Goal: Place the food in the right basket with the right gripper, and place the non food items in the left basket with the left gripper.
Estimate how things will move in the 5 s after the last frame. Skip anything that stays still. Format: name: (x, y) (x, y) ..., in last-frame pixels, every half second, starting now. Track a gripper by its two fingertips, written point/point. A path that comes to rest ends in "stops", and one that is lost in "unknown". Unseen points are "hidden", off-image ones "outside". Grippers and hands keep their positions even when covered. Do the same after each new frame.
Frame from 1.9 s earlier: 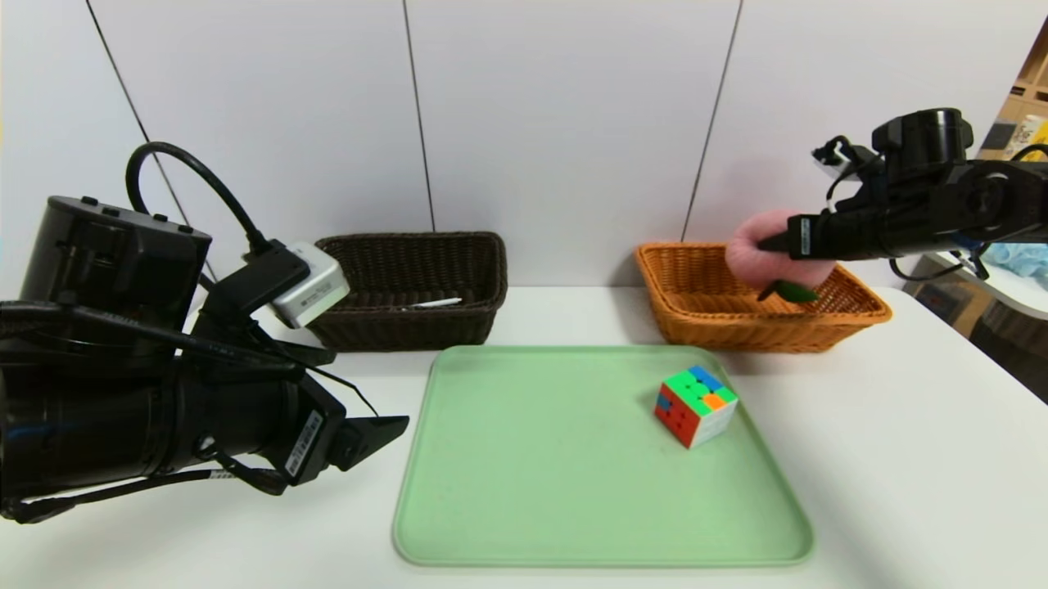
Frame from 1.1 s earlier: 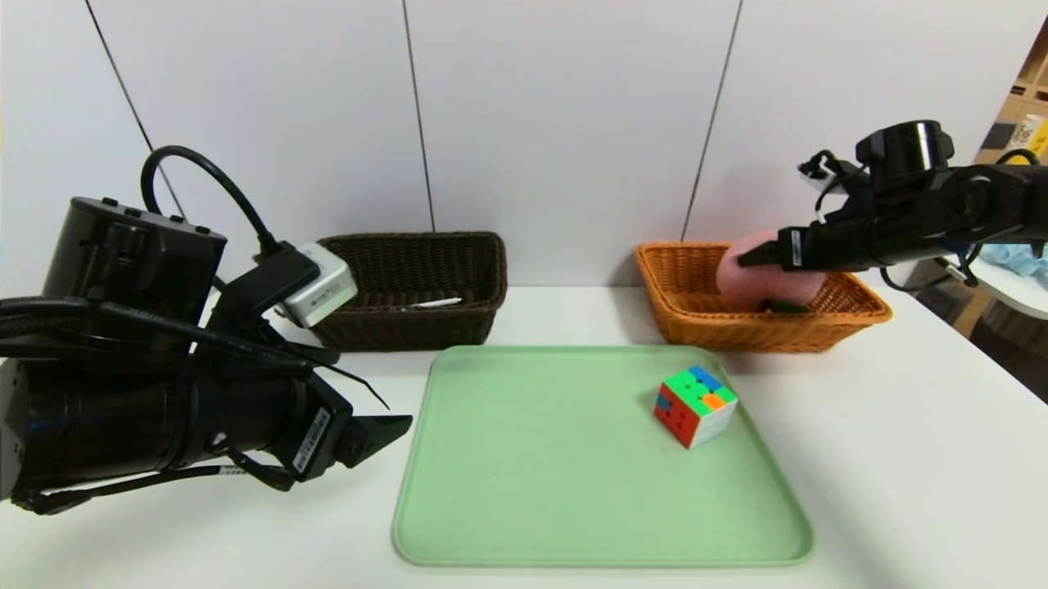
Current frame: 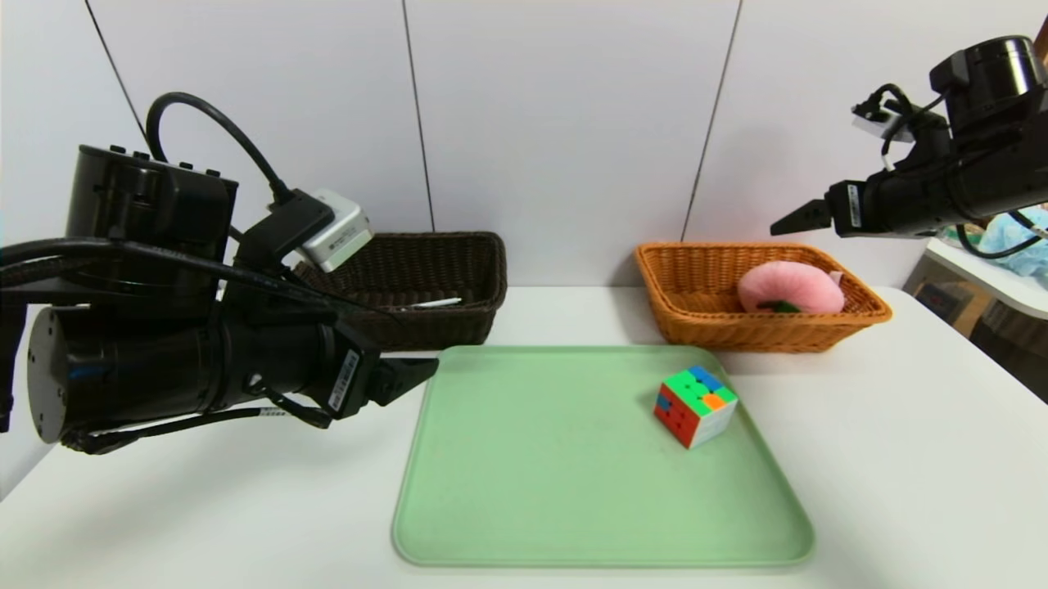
Rubik's cube: (696, 406) (696, 406) (696, 406) (696, 406) (696, 406) (696, 406) (696, 406) (696, 406) (696, 406) (698, 406) (666, 359)
left gripper: (437, 365)/(437, 360) (501, 357)/(500, 353) (565, 350)/(563, 345) (628, 361)/(624, 355) (689, 407)/(683, 401) (722, 430)/(681, 391) (731, 442)/(676, 390) (734, 445)/(675, 391) (731, 440)/(676, 393) (723, 431)/(681, 395) (689, 382)/(652, 350)
right gripper: (770, 231)/(776, 224) (809, 255)/(814, 249) (848, 279)/(851, 273) (877, 297)/(878, 292) (884, 306)/(886, 301) (887, 314)/(888, 309) (891, 317)/(893, 312) (896, 318)/(898, 313) stops

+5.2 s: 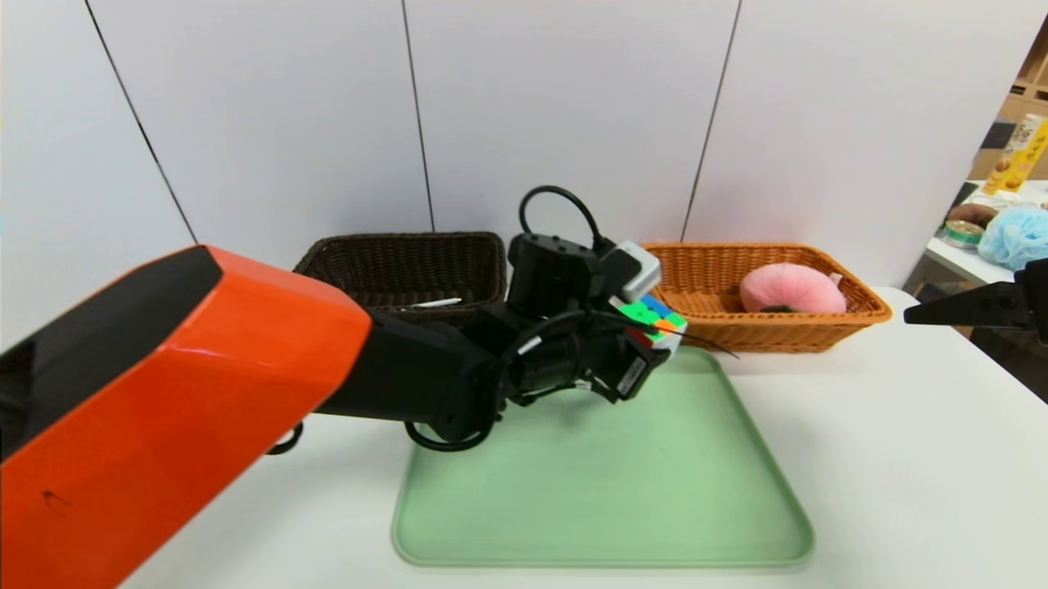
Rubik's cube: (647, 330) (522, 253) (430, 241) (403, 261) (415, 294) (427, 303) stops
left gripper: (670, 353)/(634, 322) (545, 268)/(515, 246) (452, 249)/(426, 234) (424, 267)/(400, 254) (432, 279)/(396, 260) (430, 273)/(390, 253) (414, 225)/(387, 210) (340, 259)/(327, 249) (243, 341)/(241, 334) (150, 458)/(149, 449) (113, 558)/(111, 548)

